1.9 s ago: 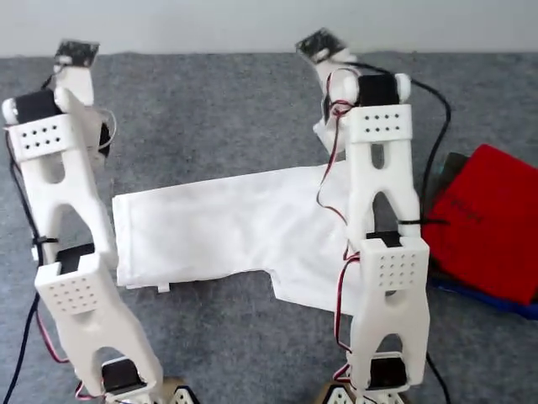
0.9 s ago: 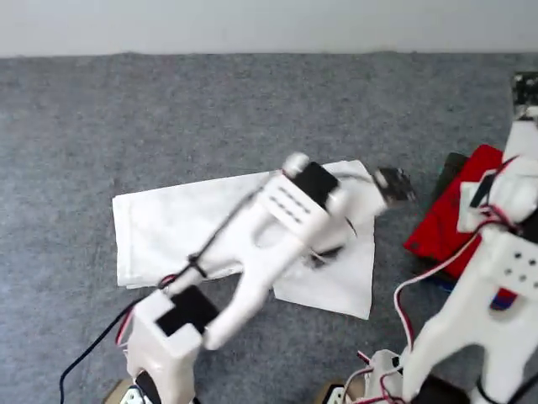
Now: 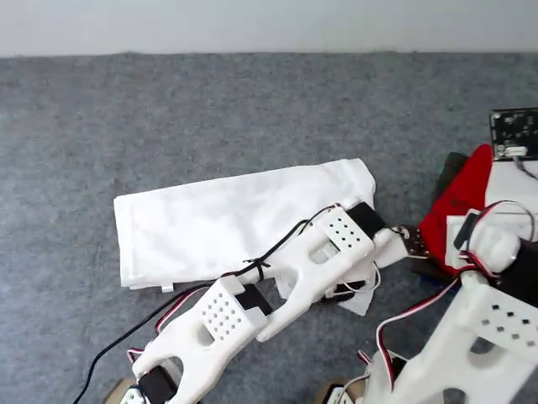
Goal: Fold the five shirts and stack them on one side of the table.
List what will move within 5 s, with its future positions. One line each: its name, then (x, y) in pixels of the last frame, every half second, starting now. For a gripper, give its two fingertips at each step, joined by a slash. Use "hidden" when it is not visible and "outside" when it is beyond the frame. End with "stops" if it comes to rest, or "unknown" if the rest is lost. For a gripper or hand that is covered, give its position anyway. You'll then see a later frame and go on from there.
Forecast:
white shirt: (252, 232) (247, 228) (242, 223) (239, 221) stops
left gripper: (318, 295)/(324, 297) (311, 268)/(317, 269) (304, 241)/(310, 242) (285, 216)/(295, 216) (270, 193)/(277, 191) (273, 203)/(281, 204) (254, 235)/(261, 237) (232, 229)/(240, 230) (177, 214)/(188, 214) (129, 238)/(164, 238) (125, 256)/(160, 256)
right gripper: (485, 239)/(476, 237) (484, 240)/(475, 237) (484, 240)/(474, 238) (483, 241)/(474, 238) (483, 241)/(474, 238) (482, 242)/(472, 240) (477, 247)/(467, 245) (475, 247)/(465, 244) (469, 245)/(460, 243) (464, 248)/(454, 245) (462, 248)/(453, 246)

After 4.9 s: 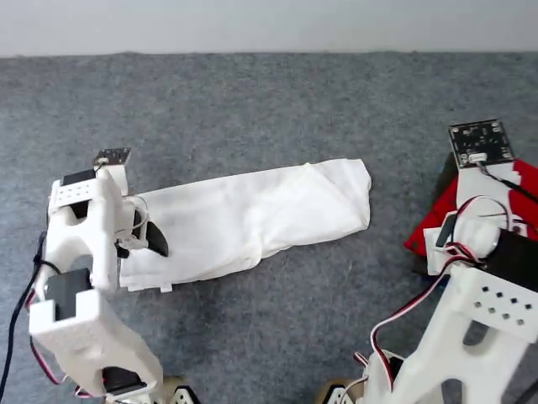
white shirt: (239, 222) (225, 223) (206, 219) (237, 216) (263, 215) (269, 219) (272, 219) stops
left gripper: (124, 257)/(166, 257) (129, 251)/(135, 251) (114, 226)/(121, 226) (204, 218)/(211, 218) (281, 213)/(288, 214) (309, 219)/(317, 221) (285, 201)/(293, 201) (299, 195)/(307, 198) (297, 180)/(304, 183) (256, 210)/(264, 210) (238, 225)/(246, 225)
right gripper: (462, 248)/(453, 246) (462, 248)/(453, 246) (462, 248)/(453, 246) (462, 248)/(453, 246) (462, 248)/(453, 246) (462, 248)/(453, 246) (462, 248)/(453, 246) (462, 248)/(453, 246) (462, 248)/(453, 246) (457, 249)/(448, 247) (448, 251)/(439, 248)

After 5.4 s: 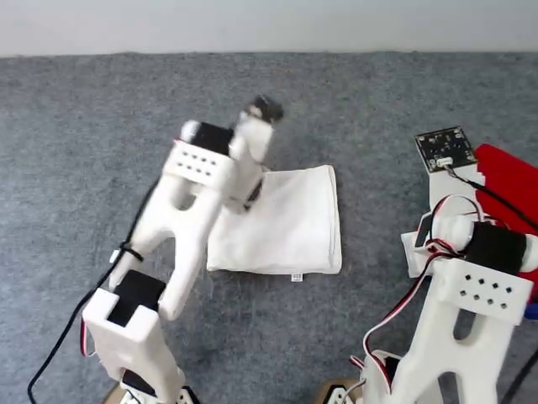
white shirt: (274, 222) (274, 222) (273, 222) (272, 221) (272, 221) (273, 221) (275, 219) (277, 220) (279, 221) (288, 216) (297, 211)
left gripper: (238, 210)/(246, 209) (215, 194)/(223, 194) (195, 161)/(203, 159) (121, 159)/(130, 157) (40, 197)/(51, 191) (15, 217)/(26, 209) (15, 219)/(26, 211) (18, 222)/(29, 213) stops
right gripper: (441, 252)/(432, 249) (441, 252)/(432, 249) (420, 249)/(410, 247) (375, 230)/(366, 229) (334, 200)/(325, 201) (326, 191)/(312, 193) (330, 195)/(308, 199) (337, 207)/(309, 214) (345, 221)/(310, 231) (338, 195)/(314, 201) (331, 169)/(318, 172)

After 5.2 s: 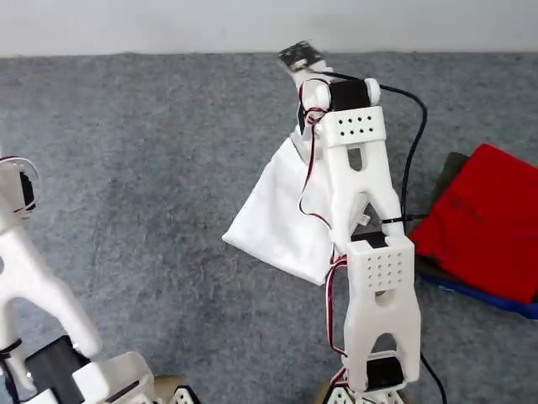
white shirt: (300, 209) (300, 209) (300, 208) (302, 206) (335, 195) (410, 179) (487, 197) (494, 211) stops
left gripper: (20, 221)/(31, 214) (20, 221)/(31, 214) (20, 221)/(31, 214) (20, 221)/(31, 214) (20, 221)/(31, 214) (20, 221)/(31, 214) (22, 221)/(32, 213) (31, 218)/(41, 211) (48, 220)/(58, 213) (64, 222)/(76, 215) (84, 243)/(95, 235)
right gripper: (329, 159)/(319, 160) (335, 187)/(305, 191) (338, 207)/(298, 213) (332, 213)/(304, 218) (346, 203)/(335, 206) (416, 181)/(407, 182) (508, 196)/(500, 194) (528, 207)/(519, 204) (487, 221)/(477, 218) (445, 235)/(435, 231) (407, 265)/(398, 262)

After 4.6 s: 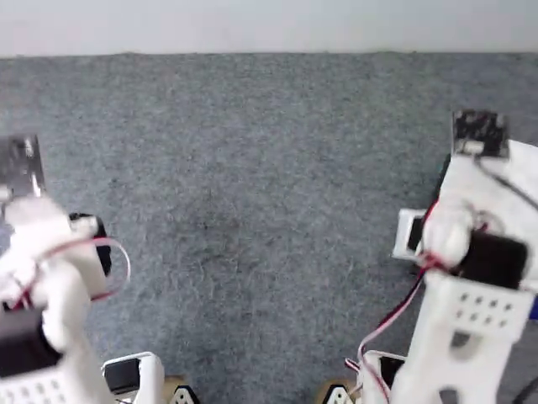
left gripper: (67, 222)/(79, 215) (90, 246)/(100, 238) (117, 260)/(125, 255) (121, 267)/(129, 262) (125, 274)/(134, 269) (129, 280)/(138, 276) stops
right gripper: (437, 237)/(427, 234) (402, 269)/(393, 265) (376, 284)/(367, 281) (374, 289)/(366, 286) (373, 294)/(365, 291) (372, 299)/(363, 296) stops

